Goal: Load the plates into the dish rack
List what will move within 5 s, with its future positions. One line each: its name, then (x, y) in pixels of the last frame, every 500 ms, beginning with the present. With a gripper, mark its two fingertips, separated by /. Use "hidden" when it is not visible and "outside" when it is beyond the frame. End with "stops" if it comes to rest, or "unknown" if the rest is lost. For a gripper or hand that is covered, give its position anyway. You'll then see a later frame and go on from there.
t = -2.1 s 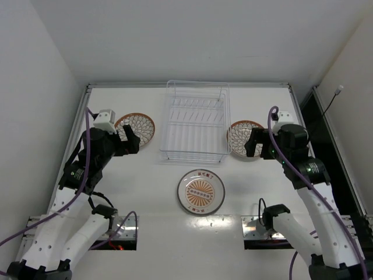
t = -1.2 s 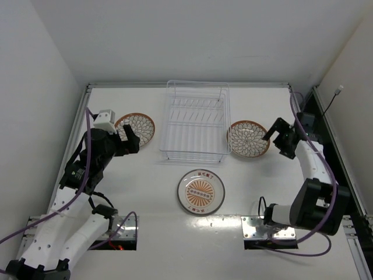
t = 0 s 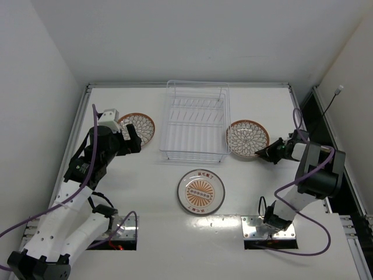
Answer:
floral plate with brown rim: (248, 139) (272, 118) (265, 98) (234, 95) (224, 95) (225, 88) (225, 84) (223, 91) (219, 98) (217, 103) (218, 103)
robot's right gripper: (257, 153)/(257, 153) (294, 133)/(294, 133) (275, 112)/(275, 112) (253, 97)/(253, 97) (239, 93)/(239, 93) (237, 81)/(237, 81) (235, 80)/(235, 80) (228, 89)/(228, 89) (221, 97)/(223, 96) (215, 103)/(221, 102) (214, 99)/(227, 97)

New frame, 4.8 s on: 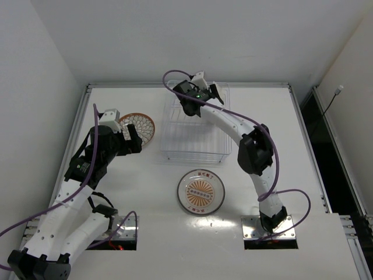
orange sunburst plate: (201, 192) (201, 192) (201, 192) (200, 191) (196, 190) (196, 190) (193, 189) (208, 187) (228, 154) (219, 105) hidden
robot's right gripper: (213, 104)/(223, 102) (223, 112)/(242, 111) (222, 173)/(238, 174) (218, 196)/(228, 204) (211, 193)/(218, 200) (213, 196)/(218, 200) (210, 197)/(212, 198) (221, 196)/(221, 196) (248, 162)/(248, 162) (238, 108)/(238, 108) (212, 85)/(213, 85)

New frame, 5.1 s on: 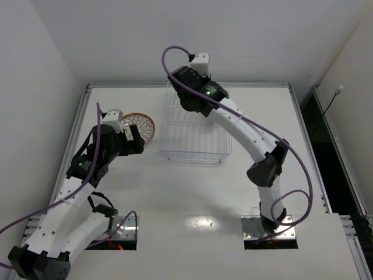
orange sunburst plate: hidden (201, 88) (201, 87) (201, 87) (202, 92) (199, 95) (197, 95) (194, 95) (195, 100) (196, 102) (200, 106)
robot's right gripper: (209, 88)/(209, 88) (209, 92)/(209, 92) (202, 91)/(202, 91) (203, 86)/(203, 86) (202, 95)/(202, 95) (199, 97)/(199, 97) (198, 100)/(198, 100) (195, 97)/(195, 97) (195, 103)/(195, 103) (194, 104)/(195, 104) (193, 106)/(194, 105)

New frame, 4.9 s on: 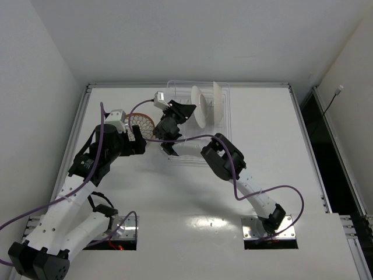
orange sunburst plate: (199, 107) (200, 104) (200, 104) hidden (200, 104) hidden (200, 104) (200, 104) (201, 104) (204, 103) (207, 103)
robot's right gripper: (193, 106)/(195, 105) (198, 104)/(200, 103) (208, 96)/(212, 93) (211, 75)/(227, 71) (230, 50)/(254, 55) (212, 49)/(238, 55) (202, 20)/(208, 19) (176, 95)/(176, 95) (181, 106)/(181, 106) (195, 101)/(195, 101) (206, 98)/(206, 98)

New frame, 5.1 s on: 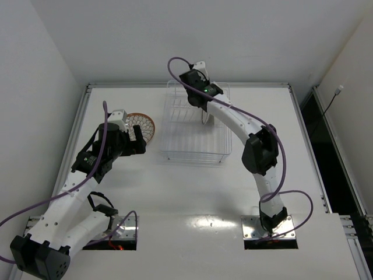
floral plate with brown rim: (135, 130) (135, 130) (135, 130) (134, 131) (134, 131) (128, 132) (124, 135) (129, 131) (135, 100) (179, 78) (199, 91)
robot's left gripper: (125, 144)/(146, 143) (124, 145)/(145, 143) (118, 150)/(139, 148) (129, 144)/(148, 147) (139, 141)/(152, 144) (145, 140)/(148, 141) (142, 139)/(143, 139) (142, 131)/(142, 131) (144, 104)/(144, 104) (178, 65)/(178, 65) (197, 85)/(197, 85)
robot's right gripper: (209, 94)/(209, 94) (190, 96)/(209, 92) (207, 122)/(228, 117) (221, 143)/(241, 135) (223, 151)/(242, 140) (226, 152)/(245, 140) (233, 153)/(252, 141) (238, 156)/(259, 146) (245, 165)/(267, 157) (245, 170)/(266, 162) (244, 171)/(264, 163)

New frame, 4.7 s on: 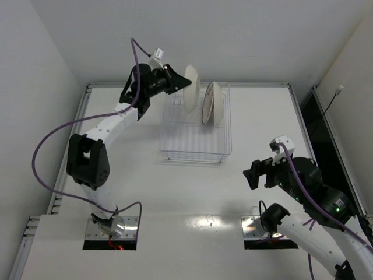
floral plate with brown rim: (192, 89) (201, 91) (202, 91) (200, 96) (198, 100) (198, 101) (199, 103) stops
robot's left gripper: (191, 81)/(191, 81) (200, 82)/(200, 82) (200, 82)/(200, 82) (200, 85)/(200, 85) (197, 93)/(197, 93) (199, 94)/(201, 94) (201, 98)/(206, 97) (198, 96)/(212, 93) (198, 96)/(214, 93) (200, 97)/(216, 95) (202, 100)/(218, 99)

